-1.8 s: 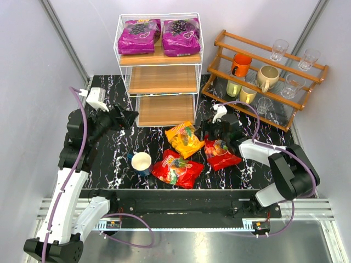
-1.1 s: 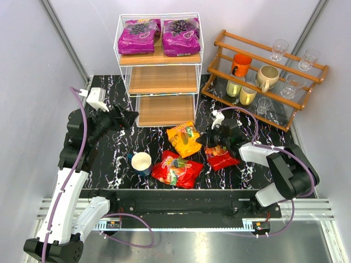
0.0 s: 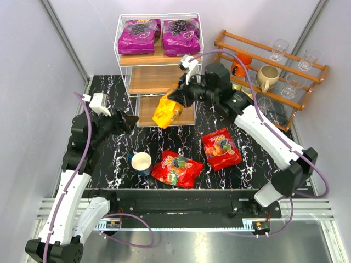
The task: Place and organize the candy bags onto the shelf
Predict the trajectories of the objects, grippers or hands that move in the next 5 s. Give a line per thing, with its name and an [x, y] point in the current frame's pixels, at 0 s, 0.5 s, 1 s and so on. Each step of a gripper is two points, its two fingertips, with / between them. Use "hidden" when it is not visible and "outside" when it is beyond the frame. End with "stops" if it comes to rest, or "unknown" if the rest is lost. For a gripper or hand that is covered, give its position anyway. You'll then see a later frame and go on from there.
yellow candy bag: [168, 108] [159, 95] [153, 87] [153, 83] [159, 80] [164, 78] stops
robot's left gripper: [123, 116]/[137, 116] [125, 118]/[138, 119] [131, 118]/[142, 119] stops
robot's right gripper: [169, 97]/[169, 97] [157, 80]/[157, 80] [155, 71]/[155, 71] [159, 77]/[159, 77] [170, 80]/[170, 80] [173, 75]/[173, 75] [169, 83]/[178, 78] [181, 125]/[191, 115] [180, 164]/[187, 158] [183, 165]/[193, 160] [187, 167]/[189, 166]

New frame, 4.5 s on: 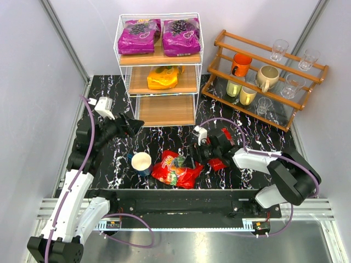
red candy bag: [177, 170] [176, 171] [182, 161] [187, 156] [187, 157] [182, 144] [176, 130] [165, 120] [161, 115] [160, 113] [164, 116]
robot's right gripper: [183, 165]/[192, 160] [187, 166]/[190, 165] [192, 157]/[192, 157] [195, 158]/[201, 157] [193, 161]/[202, 161] [192, 150]/[192, 150] [179, 129]/[179, 129] [167, 118]/[167, 118] [164, 113]/[164, 113] [164, 110]/[164, 110] [176, 124]/[176, 124]

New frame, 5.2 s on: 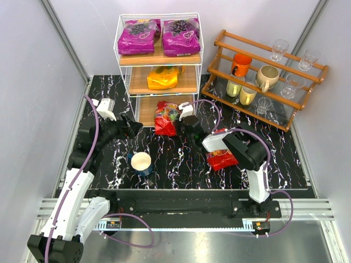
red candy bag: [167, 118] [162, 115] [159, 113] [158, 113] [159, 114] stops
robot's left gripper: [128, 122]/[141, 123] [128, 123]/[141, 124] [128, 123]/[141, 124] [127, 123]/[141, 124] [127, 123]/[141, 124] [128, 123]/[141, 124] [139, 129]/[149, 130] [145, 130]/[155, 130] [136, 125]/[148, 126] [133, 125]/[146, 126] [131, 124]/[144, 126]
robot's right gripper: [175, 123]/[175, 123] [169, 119]/[169, 119] [164, 116]/[164, 116] [161, 117]/[163, 116] [166, 126]/[173, 124] [174, 131]/[181, 129] [192, 125]/[199, 124] [192, 136]/[192, 136] [162, 135]/[162, 135] [163, 134]/[163, 134] [162, 131]/[162, 131]

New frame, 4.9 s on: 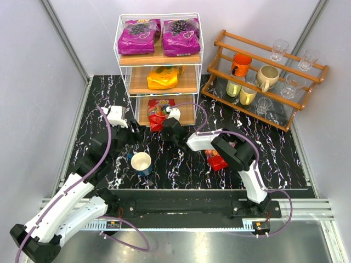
robot's right gripper: [163, 131]/[163, 131] [170, 137]/[170, 137] [177, 127]/[177, 127] [179, 119]/[179, 119] [173, 116]/[173, 116] [170, 115]/[170, 115] [169, 115]/[169, 115] [179, 125]/[179, 125] [200, 125]/[212, 127] [225, 145]/[237, 150] [224, 146]/[236, 152]

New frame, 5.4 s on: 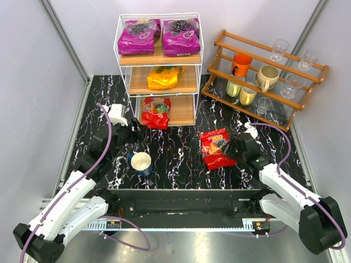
red candy bag: [217, 149] [210, 146] [195, 141] [186, 130] [182, 119] [180, 113] [176, 109] [175, 109] [179, 111] stops
robot's right gripper: [223, 149]/[229, 151] [219, 146]/[219, 146] [203, 139]/[203, 139] [189, 127]/[189, 127] [184, 116]/[184, 116] [182, 109]/[182, 109] [177, 100]/[177, 100] [173, 100]/[175, 100] [180, 111]/[189, 112] [186, 117]/[186, 116] [181, 132]/[181, 132]

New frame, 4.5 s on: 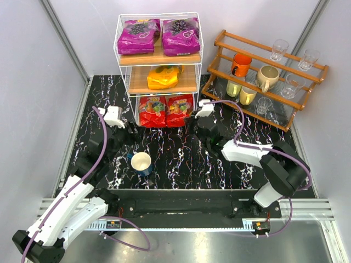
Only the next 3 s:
robot's right gripper: [185, 119]/[185, 119] [181, 132]/[181, 132] [179, 124]/[179, 124] [181, 121]/[181, 121] [180, 126]/[180, 126] [182, 140]/[194, 138] [216, 133]/[233, 136]

